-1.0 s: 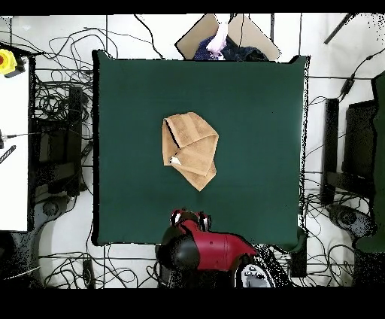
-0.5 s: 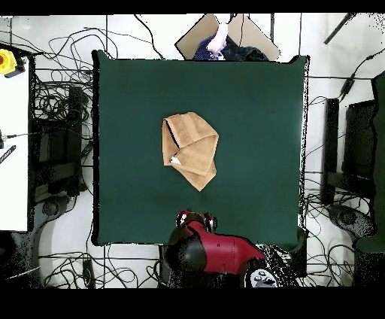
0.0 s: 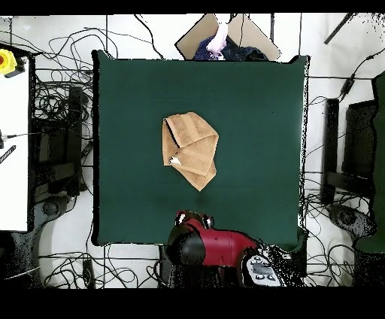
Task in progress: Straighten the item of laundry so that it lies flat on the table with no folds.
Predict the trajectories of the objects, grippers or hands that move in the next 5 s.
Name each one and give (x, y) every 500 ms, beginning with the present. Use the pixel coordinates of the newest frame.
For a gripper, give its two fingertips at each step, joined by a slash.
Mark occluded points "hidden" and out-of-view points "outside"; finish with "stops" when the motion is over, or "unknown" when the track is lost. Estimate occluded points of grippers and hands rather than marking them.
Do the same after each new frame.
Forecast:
gripper: (189, 213)/(200, 214) (191, 206)/(201, 207) (195, 200)/(205, 202) (195, 199)/(205, 200) (194, 201)/(204, 202) (195, 196)/(205, 197) (194, 192)/(204, 193) (194, 189)/(204, 189) (194, 188)/(204, 189) (196, 188)/(196, 188) (196, 188)/(196, 188)

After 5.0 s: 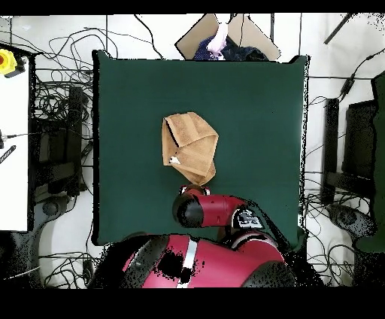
tan towel: (191, 148) (191, 148) (190, 147) (186, 145) (177, 153) (163, 171) (152, 182) (147, 193) (142, 198) (137, 200) (121, 209)
gripper: (196, 188)/(196, 188) (197, 189)/(197, 189) (199, 190)/(199, 190) (185, 189)/(185, 189) (159, 197)/(159, 197) (140, 212)/(140, 212) (129, 230)/(129, 230) (122, 238)/(122, 238) (106, 241)/(106, 241) (93, 239)/(93, 239) (76, 250)/(76, 250)

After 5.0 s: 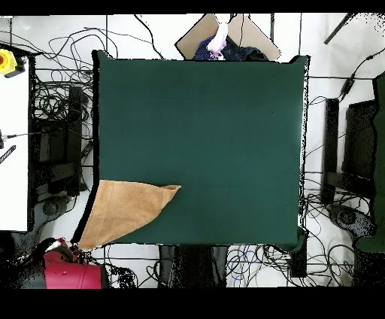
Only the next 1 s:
tan towel: (121, 209) (109, 219) (92, 231)
gripper: (79, 247)/(79, 247) (62, 260)/(62, 260) (45, 272)/(45, 272)

